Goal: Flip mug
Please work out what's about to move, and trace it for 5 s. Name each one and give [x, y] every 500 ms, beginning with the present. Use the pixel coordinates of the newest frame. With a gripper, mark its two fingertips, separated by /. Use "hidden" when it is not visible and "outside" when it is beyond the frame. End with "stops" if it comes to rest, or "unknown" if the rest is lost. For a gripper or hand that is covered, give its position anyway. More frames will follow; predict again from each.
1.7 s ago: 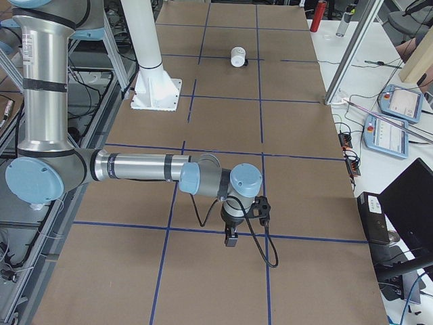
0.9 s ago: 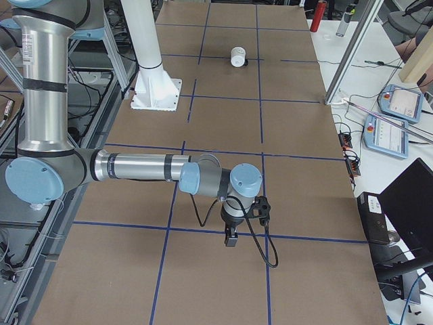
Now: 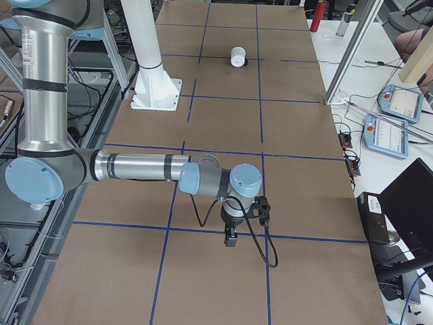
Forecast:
right gripper: outside outside outside [244, 30]/[247, 26] [242, 37]/[246, 32] [239, 43]/[245, 38] [237, 48]/[243, 43] [237, 48]/[241, 45] [236, 49]/[240, 47] [238, 51]/[241, 50] [243, 56]/[245, 55]

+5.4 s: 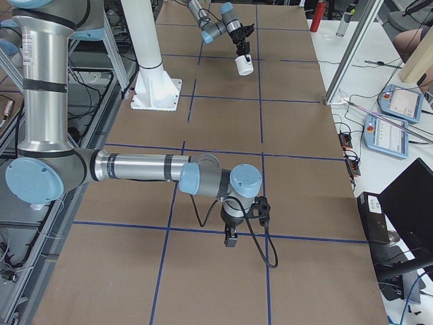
white mug: [244, 65] [244, 74] [244, 84] [238, 88] [233, 91] stops
right gripper: [247, 60]/[249, 59] [248, 72]/[250, 70] [249, 85]/[250, 82] [244, 90]/[246, 87] [239, 95]/[241, 92] [239, 97]/[242, 93] [243, 89]/[246, 85] [248, 67]/[250, 63] [253, 40]/[255, 37] [258, 14]/[260, 11] outside

